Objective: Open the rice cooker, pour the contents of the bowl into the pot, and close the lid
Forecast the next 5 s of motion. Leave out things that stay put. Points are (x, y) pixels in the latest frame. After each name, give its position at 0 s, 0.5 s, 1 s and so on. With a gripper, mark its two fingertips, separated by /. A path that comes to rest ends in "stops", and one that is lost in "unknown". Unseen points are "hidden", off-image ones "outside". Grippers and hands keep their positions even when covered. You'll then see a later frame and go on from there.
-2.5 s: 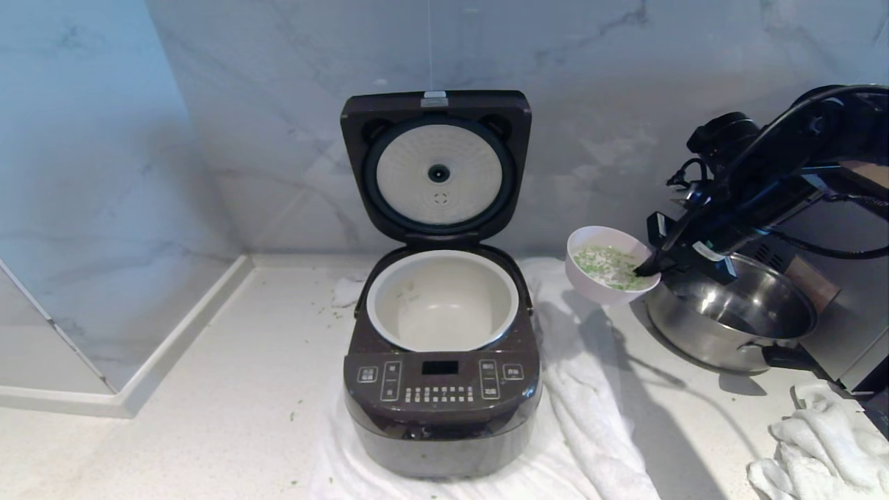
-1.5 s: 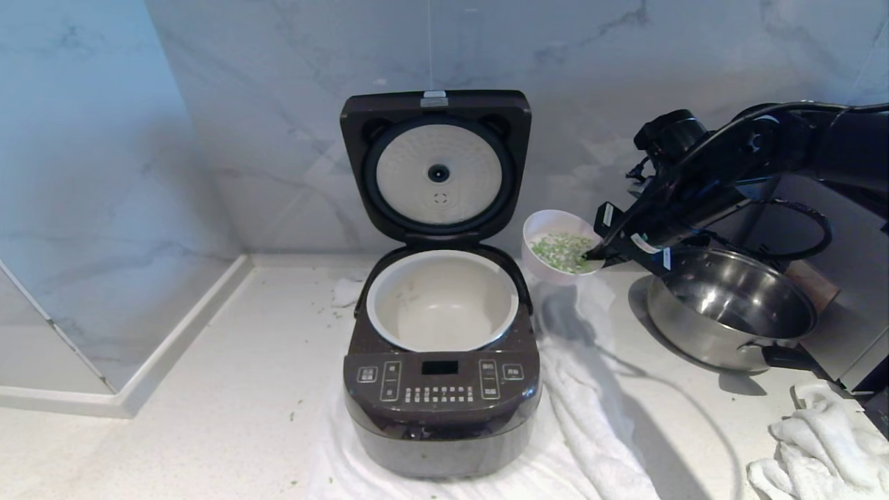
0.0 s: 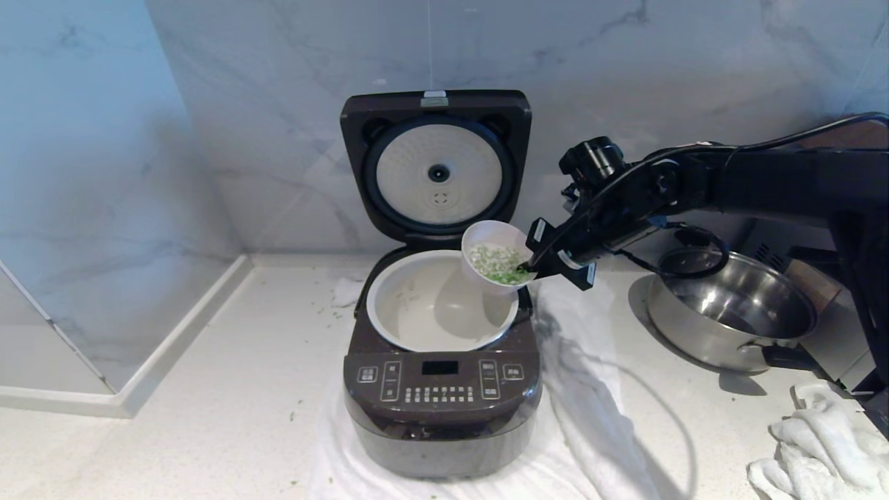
pink bowl: (499, 257) (489, 258) (482, 258) (467, 267) (465, 271) (462, 273) (458, 269) (454, 264) stops
rice and chopped greens: (500, 264) (494, 264) (486, 268) (473, 274) (470, 281) (465, 288) (458, 298) (452, 307) (445, 315) (441, 320) (439, 326)
robot's right gripper: (519, 272)/(520, 273) (508, 274)/(510, 275) (500, 275)/(502, 277) (487, 281)/(489, 282) (488, 284)/(489, 285) (488, 282)/(490, 283) (502, 287)/(503, 287) (499, 260)/(500, 260) (479, 252)/(481, 251) (483, 254)/(484, 253) (480, 237)/(482, 237)

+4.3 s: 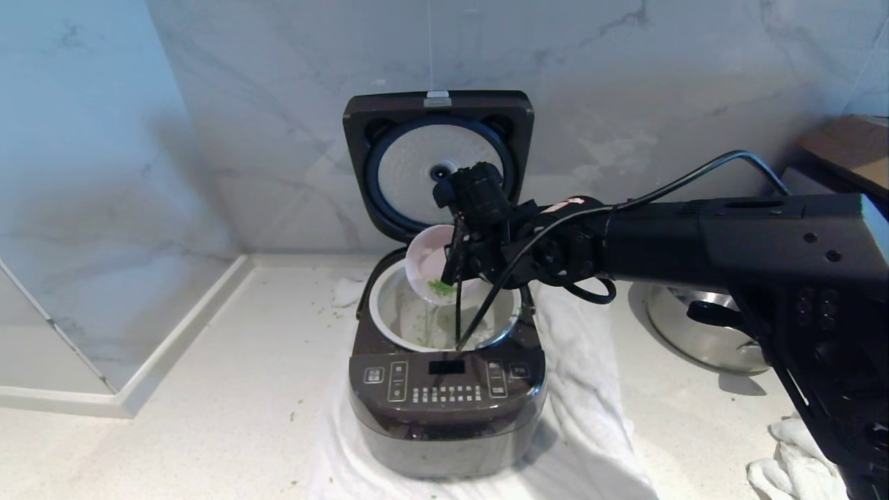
pink bowl: (443, 264) (447, 261) (444, 266) (436, 270) (441, 262) (447, 280) (443, 257) (448, 235) (456, 217) (457, 218) (461, 180)
robot's right gripper: (478, 250)/(480, 250) (486, 245)/(487, 244) (468, 237)/(469, 236) (460, 243)/(462, 242) (468, 220)/(469, 218) (464, 246)/(464, 244) (457, 219)/(457, 218) (459, 204)/(460, 202) (465, 177)/(466, 176) (462, 182)/(462, 180) (464, 155)/(465, 153)

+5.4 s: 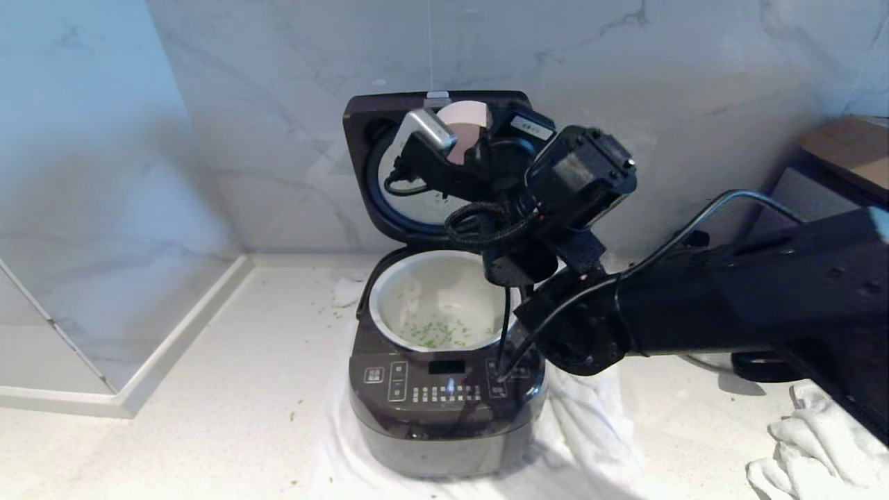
pink bowl: (465, 142) (451, 141) (492, 205) (619, 302) (733, 395) (779, 420) (761, 432) (743, 450) (735, 461) stops
robot's right gripper: (487, 101)/(488, 100) (488, 72)/(490, 69) (518, 158)/(521, 156) (665, 300)/(667, 300) (772, 419)/(774, 420) (819, 449)/(821, 451) (787, 455)/(789, 456) (765, 480)/(767, 481) (761, 485)/(762, 486) (749, 476)/(774, 495) (751, 403)/(804, 443)

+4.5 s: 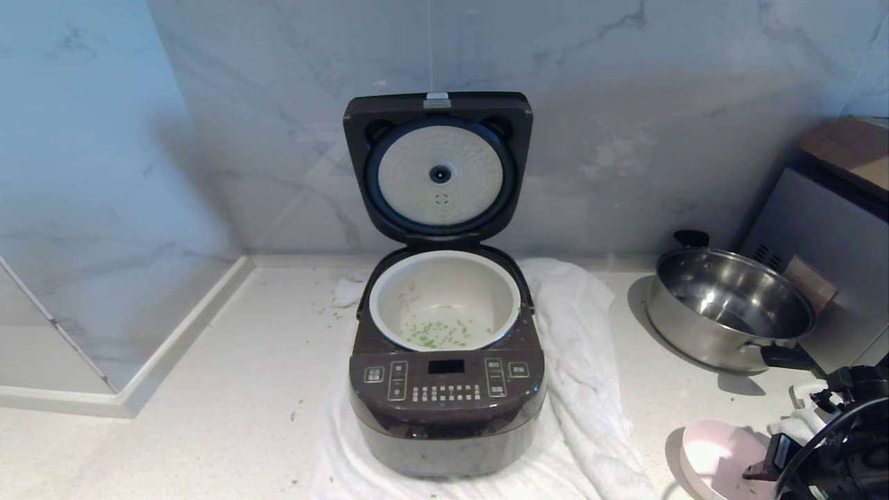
robot's right gripper: (748, 474)/(776, 495) (753, 392)/(807, 432) (789, 351)/(832, 380) (827, 300)/(828, 301) (795, 150)/(796, 151) (682, 110)/(683, 111) (614, 101)/(615, 102) (591, 86)/(591, 86) (554, 94)/(554, 95) (535, 115)/(535, 115) (509, 138)/(509, 138)

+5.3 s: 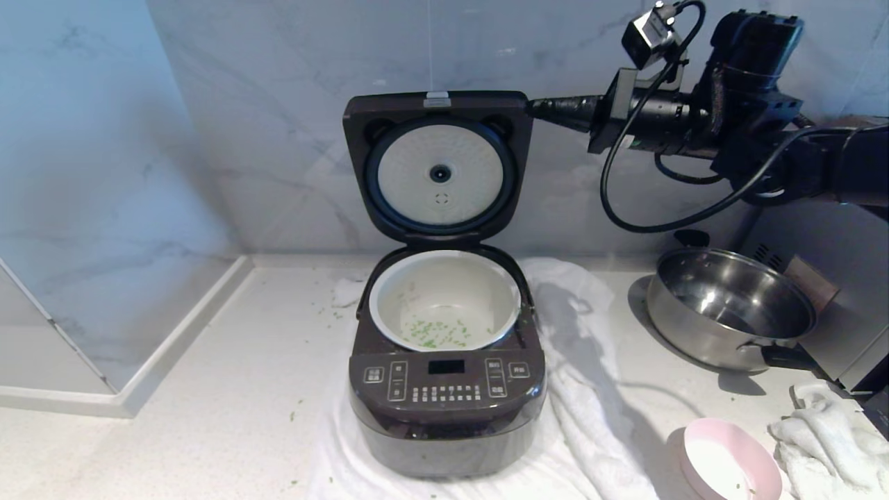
robot's left gripper: outside outside outside outside outside outside outside outside (227, 110)/(229, 110) (370, 168)/(371, 168) (411, 250)/(413, 250)
robot's right gripper: (534, 101)/(534, 102) (568, 35)/(568, 36) (573, 62)/(573, 62) (560, 97)/(560, 97) (546, 115)/(546, 115) (531, 123)/(531, 123) (548, 106)/(547, 107) (556, 97)/(556, 97) (570, 79)/(570, 79) (568, 96)/(568, 96) (560, 106)/(560, 107)

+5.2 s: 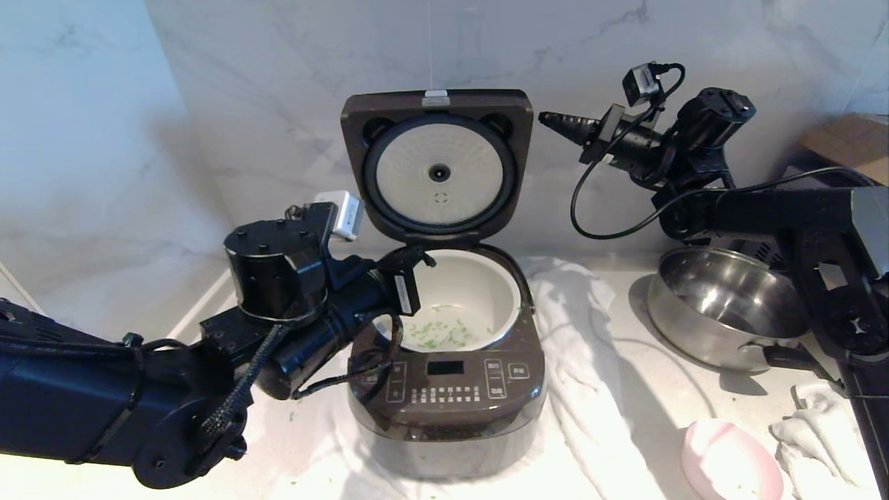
rice cooker lid: (438, 165) (433, 167) (433, 168) (436, 166) (438, 166) (439, 173) (439, 189) (440, 214) (442, 235) (444, 258) (446, 282)
robot's left gripper: (410, 258)/(411, 258) (404, 257)/(406, 257) (368, 183)/(370, 183) (330, 47)/(332, 46) (393, 58)/(395, 57) (408, 96)/(410, 96) (408, 142)/(410, 142) (393, 184)/(395, 184) (391, 212)/(393, 212) (384, 253)/(386, 253) (382, 264)/(384, 265)
robot's right gripper: (543, 112)/(543, 113) (527, 125)/(527, 125) (529, 144)/(529, 144) (535, 139)/(535, 139) (544, 148)/(543, 148) (576, 130)/(575, 131) (602, 79)/(602, 80) (562, 99)/(562, 101) (537, 142)/(537, 143) (482, 233)/(483, 234) (500, 285)/(501, 286)

